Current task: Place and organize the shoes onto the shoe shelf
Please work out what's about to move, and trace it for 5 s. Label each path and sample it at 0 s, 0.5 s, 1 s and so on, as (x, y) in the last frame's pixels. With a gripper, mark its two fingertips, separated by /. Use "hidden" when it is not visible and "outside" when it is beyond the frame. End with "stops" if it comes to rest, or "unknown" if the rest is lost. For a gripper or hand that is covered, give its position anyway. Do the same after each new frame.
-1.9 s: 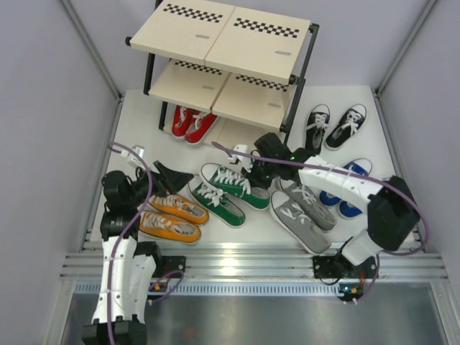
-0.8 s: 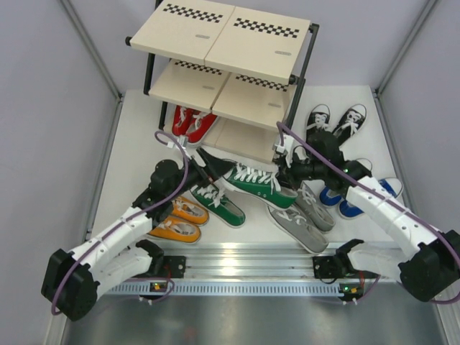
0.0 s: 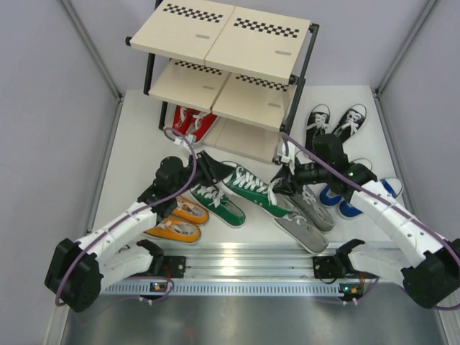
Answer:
green sneaker: (256, 189) (244, 190) (244, 188) (244, 189) (243, 189) (243, 189) (242, 189) (243, 189) (247, 182) (252, 175) (255, 149)
robot's left gripper: (231, 170)/(235, 168) (224, 164)/(227, 162) (227, 163)/(230, 161) (228, 164)/(230, 162) (229, 165)/(231, 163) (229, 165)/(231, 163) (229, 166)/(232, 163) (229, 165)/(232, 163) (210, 153)/(224, 151) (177, 152)/(198, 156) (172, 169)/(193, 176)
robot's right gripper: (270, 190)/(271, 182) (289, 224)/(279, 200) (287, 231)/(274, 211) (282, 224)/(269, 205) (279, 225)/(269, 211) (274, 225)/(266, 215) (271, 223)/(265, 216) (267, 221)/(267, 220) (268, 215)/(267, 215) (261, 199)/(261, 198) (254, 173)/(254, 172)

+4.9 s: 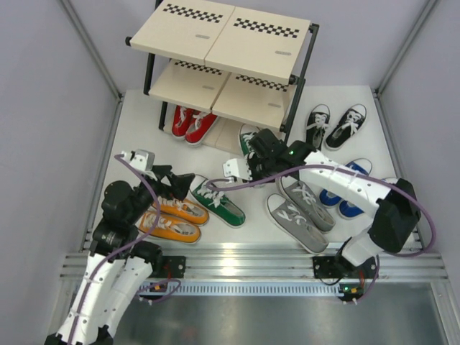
green sneaker: (254, 152) (258, 144) hidden hidden hidden hidden (267, 132) stops
green sneaker: (216, 201) (216, 201) (216, 201) (216, 201) (216, 201) (216, 201) (216, 201) (216, 201) (216, 201) (216, 201) (225, 198)
robot's left gripper: (172, 166)/(193, 173) (172, 170)/(193, 178) (172, 170)/(193, 178) (172, 170)/(194, 178) (172, 170)/(194, 178) (175, 171)/(196, 179) (197, 188)/(207, 184) (209, 211)/(221, 204) (214, 208)/(224, 202) (218, 206)/(218, 206) (222, 200)/(222, 200)
robot's right gripper: (255, 177)/(255, 176) (253, 160)/(253, 160) (255, 149)/(255, 148) (256, 153)/(256, 152) (257, 155)/(258, 148) (259, 164)/(263, 139) (276, 189)/(278, 159) (283, 201)/(286, 174) stops

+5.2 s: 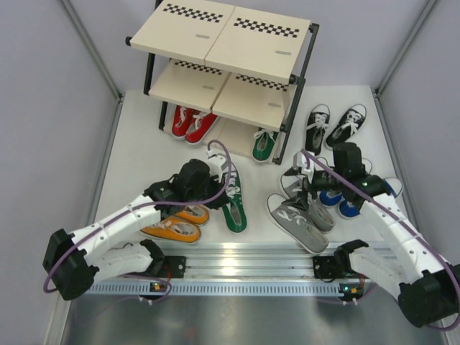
green sneaker: (231, 197) (249, 199) (262, 198) (267, 194) (275, 190) (279, 186) (283, 182) (283, 181) (262, 184) (238, 173) (227, 161)
robot's left gripper: (228, 200)/(228, 200) (247, 197)/(248, 197) (261, 200)/(261, 200) (265, 199)/(265, 200) (259, 184)/(270, 194) (259, 192)/(272, 199) (266, 198)/(276, 203) (268, 198)/(268, 198) (240, 195)/(240, 195) (215, 184)/(215, 184) (211, 174)/(211, 174)
robot's right gripper: (281, 202)/(284, 175) (268, 180)/(278, 168) (266, 167)/(280, 167) (266, 167)/(270, 167) (280, 162)/(282, 162) (292, 155)/(294, 156) (293, 155)/(295, 156) (295, 155)/(297, 155) (293, 154)/(301, 155) (301, 158)/(309, 150) (303, 165)/(312, 151)

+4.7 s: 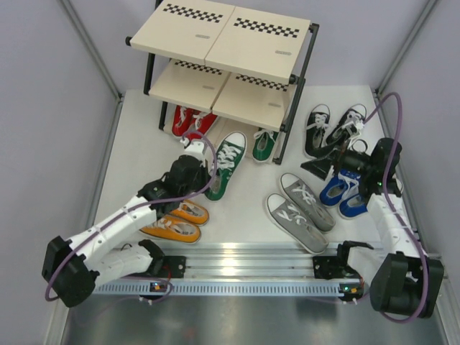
green sneaker: (226, 165) (228, 156) (237, 137) (244, 129) (244, 130) (244, 130) (244, 129) (246, 126) (246, 123) stops
robot's left gripper: (210, 178)/(210, 178) (216, 164)/(216, 164) (226, 147)/(226, 147) (232, 139)/(232, 139) (231, 136)/(240, 134) (225, 148)/(233, 148) (235, 177)/(235, 177) (238, 160)/(238, 160) (239, 155)/(239, 155) (230, 158)/(239, 158) (200, 153)/(223, 158)
robot's right gripper: (302, 163)/(310, 152) (304, 165)/(314, 151) (307, 166)/(318, 150) (307, 167)/(318, 150) (308, 167)/(319, 150) (310, 167)/(321, 149) (311, 166)/(323, 149) (312, 166)/(324, 148) (313, 166)/(325, 148) (313, 168)/(325, 150) (315, 176)/(328, 155)

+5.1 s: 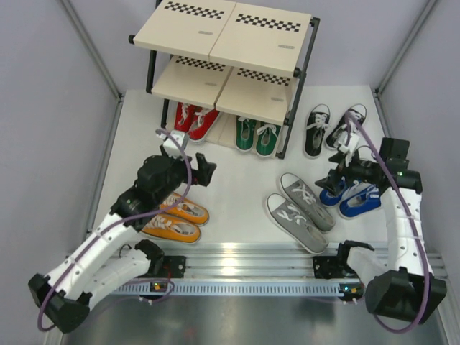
grey sneaker: (307, 202) (307, 202) (307, 200) (302, 184) (290, 191) (282, 203) (271, 204) (257, 202) stops
robot's left gripper: (192, 158)/(215, 164) (178, 168)/(202, 176) (177, 169)/(201, 177) (194, 172)/(215, 181) (234, 184)/(249, 186) (251, 187)/(259, 184) (241, 183)/(245, 182) (235, 178)/(237, 176) (236, 178)/(238, 176) (238, 176)/(241, 174) (239, 175)/(241, 173)
robot's right gripper: (315, 182)/(328, 160) (310, 202)/(317, 181) (307, 203)/(310, 194) (304, 179)/(304, 179) (285, 192)/(285, 191) (281, 201)/(281, 201) (284, 212)/(281, 191) (296, 234)/(286, 217) (293, 234)/(284, 221) (287, 231)/(282, 226) (286, 228)/(284, 225)

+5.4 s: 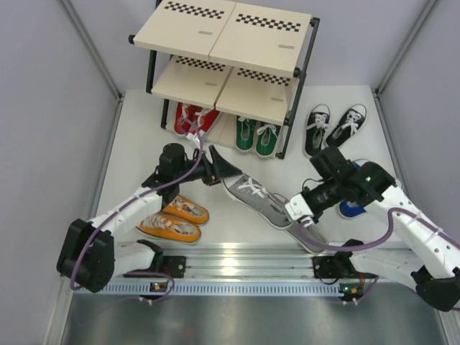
grey sneaker: (257, 201) (278, 198) (278, 191) (271, 159) (263, 117) (276, 100) (277, 91) (281, 88) stops
robot's left gripper: (233, 176)/(241, 171) (204, 156)/(222, 157) (196, 175)/(214, 176) (195, 181)/(213, 183) (195, 183)/(213, 185) (195, 184)/(213, 186) (195, 184)/(213, 186) (196, 185)/(213, 187) (197, 185)/(214, 187) (203, 193)/(218, 193) (213, 211)/(225, 208)
robot's right gripper: (285, 219)/(283, 217) (283, 205)/(282, 202) (281, 196)/(280, 193) (273, 164)/(272, 161) (259, 116)/(259, 113) (259, 109)/(260, 106) (264, 105)/(264, 102) (270, 104)/(270, 102) (276, 118)/(281, 93) (291, 179)/(300, 150) (301, 223)/(304, 201)

